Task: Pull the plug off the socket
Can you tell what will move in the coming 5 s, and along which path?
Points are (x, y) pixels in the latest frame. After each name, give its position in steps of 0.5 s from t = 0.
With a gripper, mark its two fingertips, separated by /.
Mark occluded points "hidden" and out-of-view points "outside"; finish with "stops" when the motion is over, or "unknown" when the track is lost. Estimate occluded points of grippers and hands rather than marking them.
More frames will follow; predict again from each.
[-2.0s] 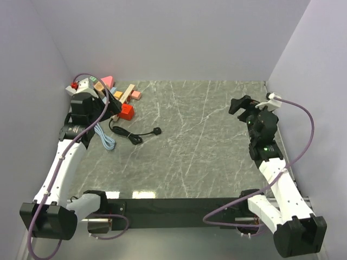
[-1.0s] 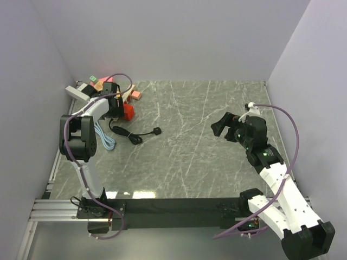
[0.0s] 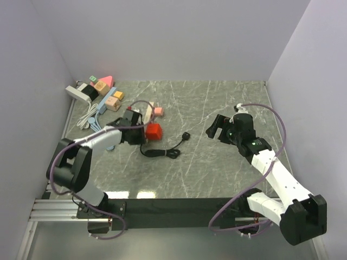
beige power strip with red sockets: (147, 122) (159, 132) (159, 132) (159, 132) (159, 132) (159, 132) (160, 132) (161, 132) (163, 132) (163, 131) (161, 130)
red cube plug: (154, 132) (166, 142) (166, 142) (166, 142) (166, 142) (166, 142) (167, 142) (169, 141) (172, 140) (173, 138) (197, 129)
small pink plug: (158, 112) (170, 121) (170, 121) (170, 121) (170, 121) (170, 121) (171, 120) (172, 120) (173, 118) (171, 115) (169, 113)
robot's left gripper: (141, 143)/(146, 142) (149, 150)/(166, 146) (146, 123)/(165, 120) (141, 114)/(159, 112) (144, 113)/(160, 111) (151, 131)/(167, 132) (155, 132)/(167, 132) (162, 132)/(167, 132) (167, 131)/(172, 130) (165, 130)/(170, 128) (166, 126)/(170, 124)
robot's right gripper: (207, 131)/(222, 136) (206, 130)/(221, 135) (208, 126)/(224, 132) (205, 130)/(220, 136) (204, 131)/(219, 137) (201, 132)/(216, 138) (195, 132)/(207, 138) (177, 139)/(190, 143) (170, 134)/(183, 138) (164, 136)/(174, 140) (175, 130)/(183, 134)

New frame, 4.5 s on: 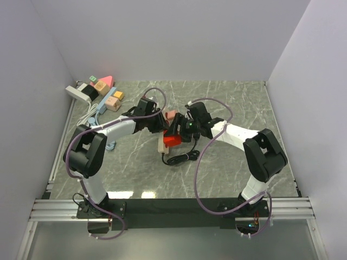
beige power strip with red sockets: (163, 131) (161, 130) (159, 130) (160, 131) (163, 134) (166, 136) (169, 137) (169, 138) (164, 141) (165, 135) (166, 136)
red cube plug: (172, 138) (196, 129) (220, 120) (240, 110) (244, 102) (246, 101) (248, 104) (248, 105) (248, 105) (248, 105) (245, 94)
small pink plug: (171, 115) (169, 113) (166, 111) (169, 114) (173, 118) (177, 120) (180, 122) (187, 119) (217, 106) (244, 130) (248, 105)
robot's left gripper: (165, 130)/(170, 128) (165, 126)/(170, 124) (155, 128)/(160, 127) (160, 131)/(165, 129) (165, 134)/(170, 133) (166, 136)/(171, 135) (171, 136)/(176, 136) (172, 137)/(176, 136) (165, 141)/(170, 140) (166, 134)/(171, 133) (168, 136)/(172, 135)
robot's right gripper: (164, 136)/(174, 140) (175, 130)/(184, 134) (206, 120)/(216, 125) (240, 105)/(245, 115) (246, 91)/(247, 106) (239, 93)/(245, 109) (176, 122)/(189, 129) (177, 123)/(181, 125) (214, 104)/(218, 108) (244, 129)/(245, 134) (247, 95)/(248, 107)

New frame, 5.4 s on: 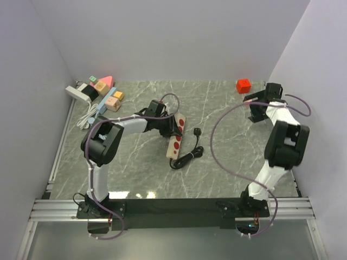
beige power strip with red sockets: (176, 136) (180, 137) (181, 138) (237, 142) (247, 144) stops
light blue power strip: (106, 100) (106, 100) (106, 100) (106, 100) (107, 100) (108, 100) (108, 100) (109, 100) (113, 101) (116, 109) (158, 122)
peach cube plug: (113, 103) (113, 103) (113, 103) (113, 103) (113, 103) (114, 104) (114, 105) (115, 104) (119, 105) (126, 107) (167, 123)
small yellow plug: (118, 95) (118, 95) (118, 95) (118, 95) (119, 95) (120, 96) (120, 96) (121, 95) (125, 97) (122, 99) (163, 113)
robot's left gripper: (177, 137)/(182, 135) (164, 135)/(177, 128) (123, 129)/(136, 118) (101, 115)/(114, 104) (93, 107)/(107, 100) (108, 104)/(108, 104) (111, 125)/(123, 121) (89, 107)/(103, 100) (101, 115)/(111, 110) (126, 128)/(131, 126) (164, 146)/(165, 146)
robot's right gripper: (244, 102)/(248, 117) (194, 129)/(209, 135) (172, 138)/(187, 140) (228, 142)/(235, 148) (245, 143)/(253, 152) (244, 135)/(252, 146) (245, 118)/(255, 130) (237, 120)/(248, 131) (235, 121)/(246, 132) (233, 122)/(244, 132) (209, 125)/(220, 131)

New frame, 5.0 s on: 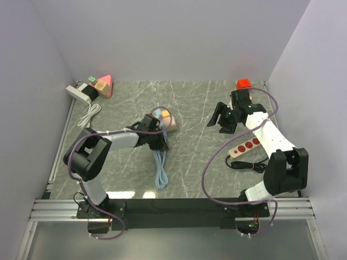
light blue power strip: (161, 123) (185, 140) (185, 140) (181, 139) (182, 138) (182, 138) (182, 137) (181, 136) (180, 135) (179, 133) (175, 132)
peach cube plug: (170, 124) (193, 144) (193, 145) (189, 141) (190, 140) (190, 140) (189, 140) (189, 138) (188, 137) (194, 134) (215, 114)
small yellow plug: (165, 114) (199, 135) (199, 135) (191, 130) (193, 130) (194, 129) (193, 129) (192, 128) (191, 126) (188, 123) (185, 122)
robot's left gripper: (167, 149)/(167, 149) (175, 162)/(175, 162) (177, 164)/(177, 164) (177, 164)/(177, 164) (167, 147)/(181, 146) (169, 146)/(182, 148) (179, 147)/(183, 148) (180, 147)/(184, 147) (178, 147)/(182, 146) (177, 145)/(181, 144) (173, 142)/(177, 142)
robot's right gripper: (208, 125)/(219, 131) (193, 130)/(204, 139) (190, 139)/(199, 151) (187, 138)/(192, 146) (187, 137)/(193, 145) (187, 137)/(193, 145) (186, 136)/(193, 145) (185, 134)/(191, 142) (185, 133)/(191, 141) (191, 131)/(197, 138) (216, 109)/(220, 118)

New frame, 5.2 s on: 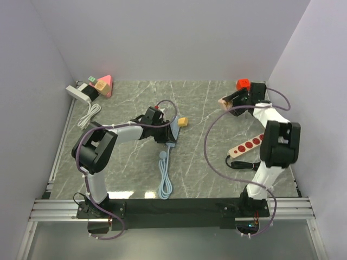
light blue power strip: (173, 131) (174, 132) (174, 132) (174, 132) (173, 132) (174, 135) (174, 139) (174, 141) stops
peach cube plug: (226, 103) (227, 91) (228, 90) (229, 93) (229, 93) (229, 93) (229, 93) hidden hidden hidden (229, 93)
small yellow plug: (183, 122) (184, 122) (184, 122) (184, 122) (182, 123) (182, 126) (183, 129) (190, 123) (203, 110) (214, 98) (214, 93)
robot's left gripper: (171, 142)/(175, 142) (172, 143)/(176, 142) (172, 143)/(176, 142) (172, 143)/(176, 142) (172, 144)/(176, 143) (171, 144)/(176, 143) (175, 138)/(179, 137) (178, 141)/(182, 140) (174, 136)/(178, 135) (175, 141)/(179, 140) (171, 137)/(183, 133)
robot's right gripper: (223, 99)/(227, 109) (225, 87)/(227, 97) (227, 94)/(232, 109) (188, 121)/(198, 130) (177, 120)/(186, 127) (179, 122)/(182, 125) (178, 129)/(182, 132) (188, 132)/(191, 135) (206, 122)/(209, 125) (212, 89)/(215, 100) (216, 100)/(226, 113)

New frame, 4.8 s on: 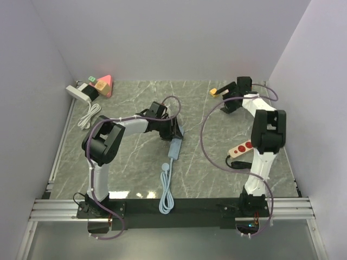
light blue power strip: (176, 143) (172, 143) (185, 140) (223, 132) (259, 128) (264, 127) stops
white power strip: (78, 94) (78, 94) (78, 94) (78, 94) (78, 94) (78, 94) (78, 94) (79, 96) (81, 102) (143, 133) (171, 144)
black cube plug: (91, 92) (91, 92) (91, 92) (91, 92) (91, 92) hidden (91, 92) (91, 92) hidden hidden (182, 150)
small white plug: (83, 87) (83, 87) (83, 87) (83, 87) (83, 87) hidden hidden hidden hidden hidden (179, 140)
robot's left gripper: (175, 140)/(182, 138) (148, 130)/(162, 122) (130, 141)/(145, 131) (128, 146)/(142, 136) (126, 140)/(141, 131) (106, 122)/(120, 111) (81, 109)/(93, 96) (79, 115)/(92, 105) (98, 113)/(98, 113) (156, 151)/(156, 151) (154, 161)/(171, 160)
robot's right gripper: (214, 95)/(221, 108) (187, 130)/(202, 136) (164, 145)/(181, 147) (200, 140)/(208, 144) (256, 130)/(261, 136) (250, 122)/(260, 133) (225, 112)/(239, 123) (200, 126)/(214, 134) stops

